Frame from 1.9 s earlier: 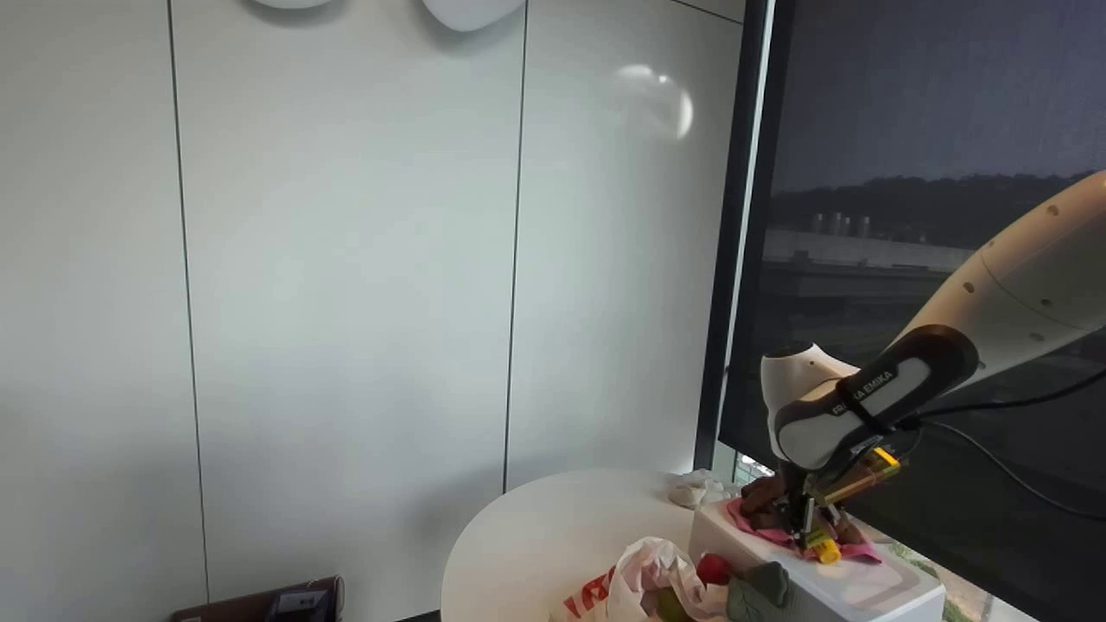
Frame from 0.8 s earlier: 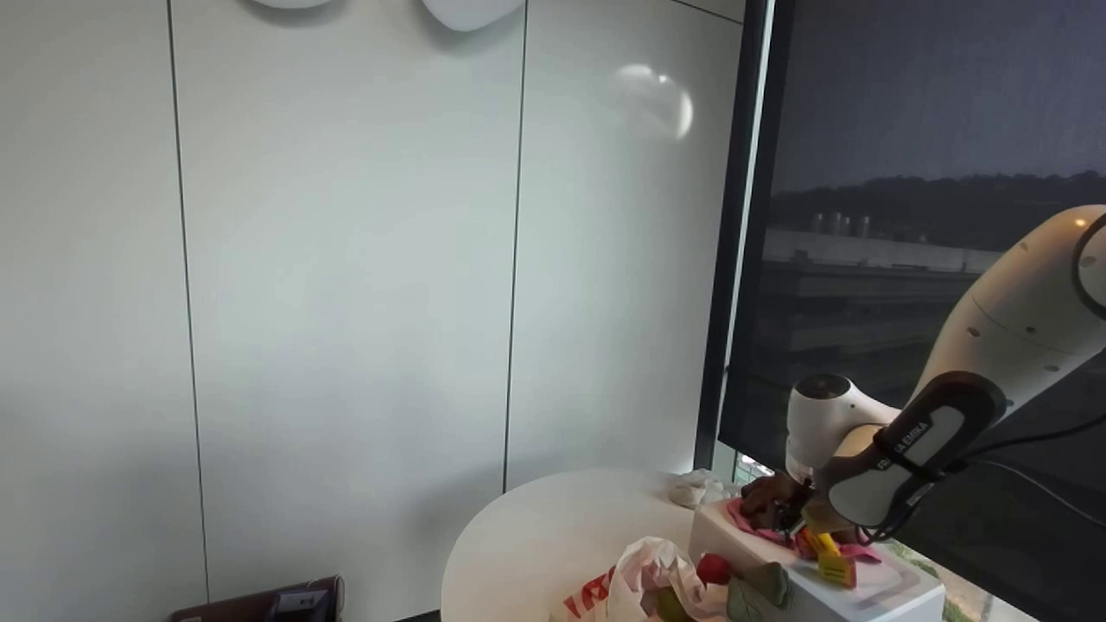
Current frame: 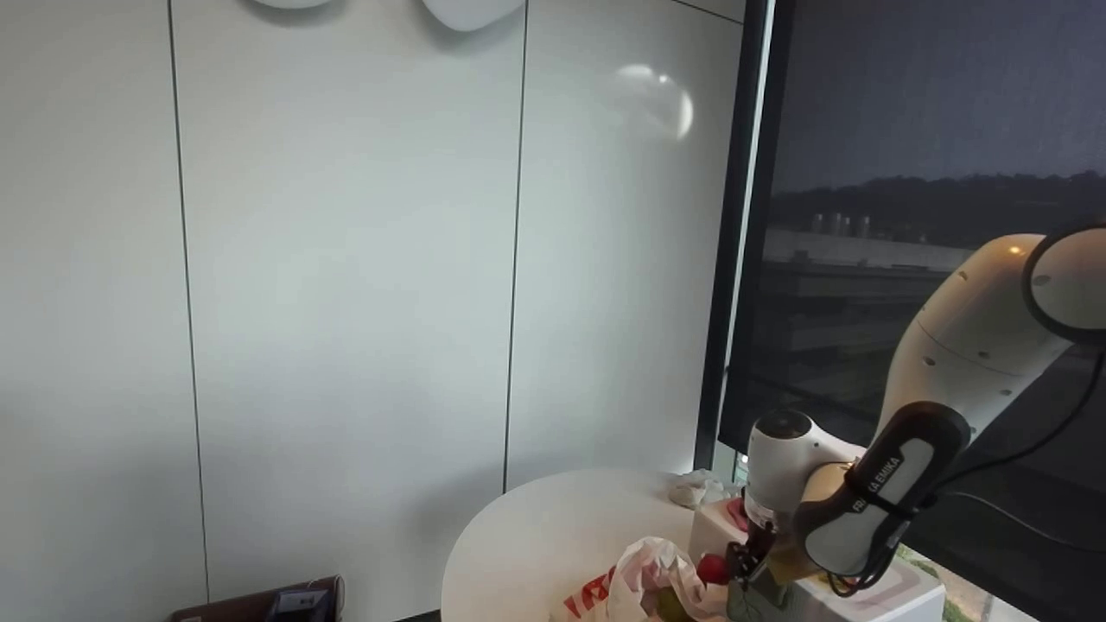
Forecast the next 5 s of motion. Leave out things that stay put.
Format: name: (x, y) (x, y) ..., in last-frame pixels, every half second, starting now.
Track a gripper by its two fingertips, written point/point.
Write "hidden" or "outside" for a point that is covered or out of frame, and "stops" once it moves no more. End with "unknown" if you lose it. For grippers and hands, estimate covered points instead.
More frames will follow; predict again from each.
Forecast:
red plush radish with green leaves: (745, 589) (745, 589) (745, 589) (744, 590) (743, 590) (741, 591) (758, 567) (776, 541) (792, 542) (795, 553) (795, 553)
gripper: (788, 572)/(744, 586) (780, 563)/(739, 581) (772, 569)/(747, 580) (763, 577)/(761, 578) (770, 588)/(768, 588) (753, 568)/(751, 569) (755, 496)/(753, 497) (794, 460)/(791, 461) (821, 483)/(805, 486) (817, 470)/(775, 478) (762, 545)/(718, 558)

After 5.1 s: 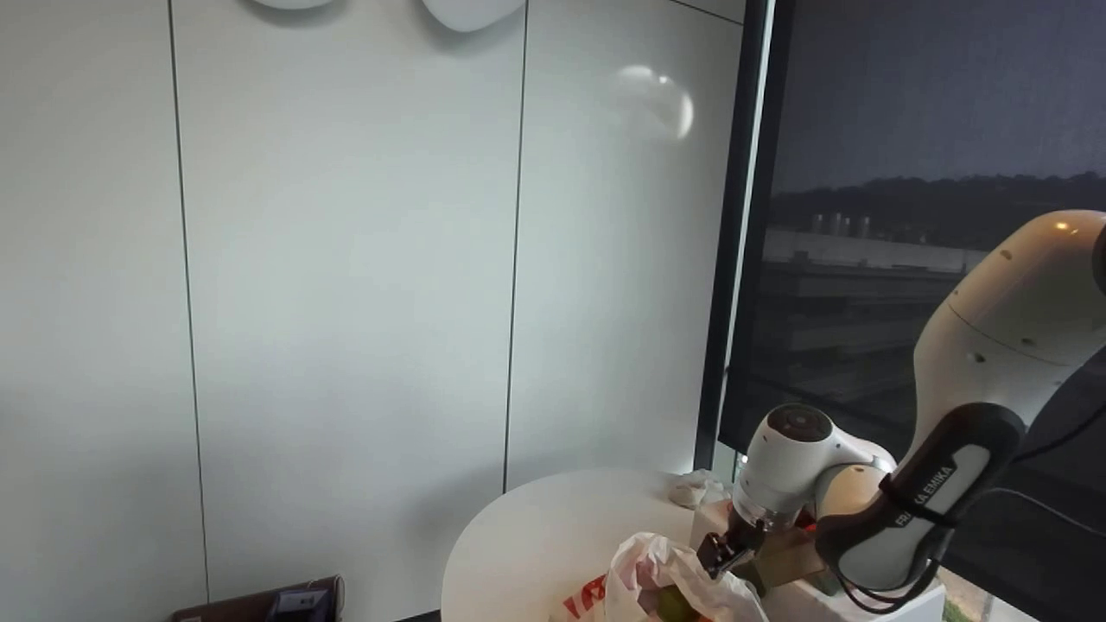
gripper: (755, 559)/(711, 572) (734, 608)/outside (716, 616)/outside (716, 620)/(670, 619) outside outside outside (731, 607)/(687, 614) (744, 614)/(700, 620) outside outside

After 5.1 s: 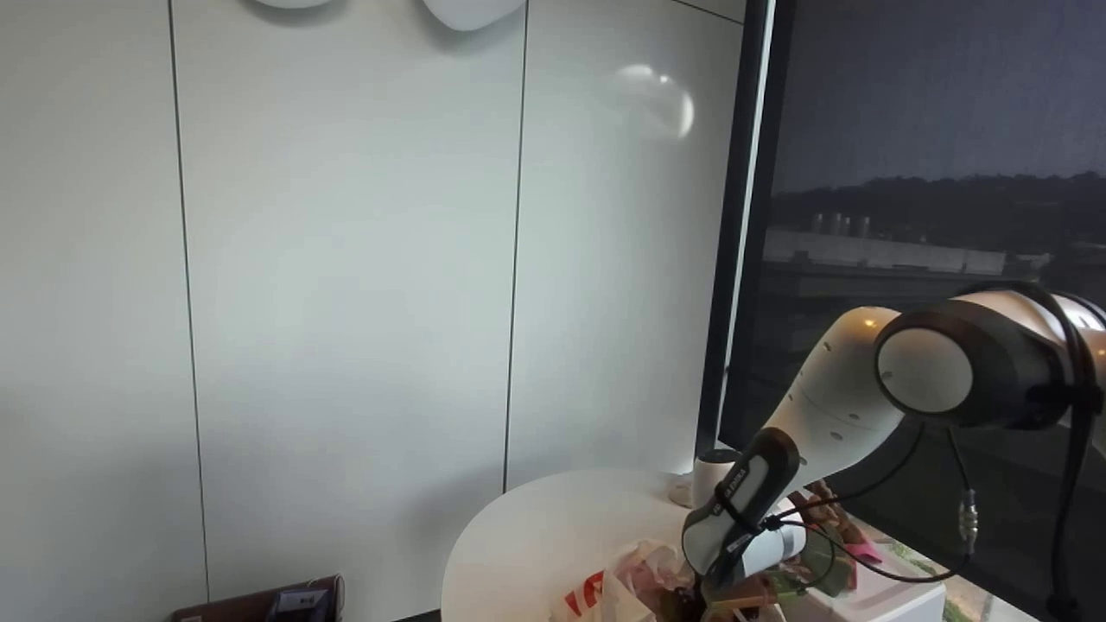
orange fruit: hidden (728, 564) (783, 505) (832, 504) (835, 523) (839, 531) (891, 553) (900, 566) (886, 568) stops
gripper: outside (743, 554)/(705, 561) (811, 474)/(771, 479) (853, 497)/(810, 500) (859, 522)/(813, 524) (835, 491)/(785, 492) (809, 471)/(760, 473) (772, 526)/(724, 534) (745, 603)/(698, 617) (717, 607)/(671, 614) (703, 610)/(657, 601)

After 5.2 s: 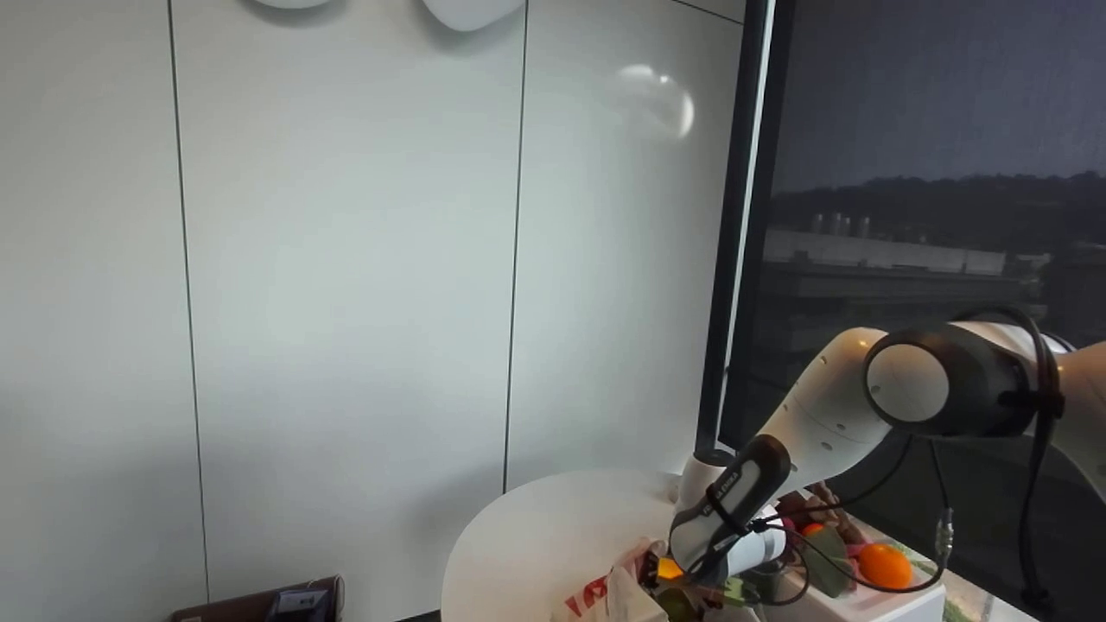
green fruit: (677, 610) (678, 613) (679, 617) hidden hidden hidden (697, 604) (741, 556) (773, 537) (801, 526) (826, 517)
gripper: (697, 616)/(652, 602) (692, 615)/(647, 600) outside/(644, 612) (694, 610)/(649, 597) (693, 608)/(660, 598) outside/(651, 620) (718, 615)/outside (761, 561)/(725, 575) (819, 491)/(782, 503) (838, 504)/(802, 512) (845, 515)/(810, 522)

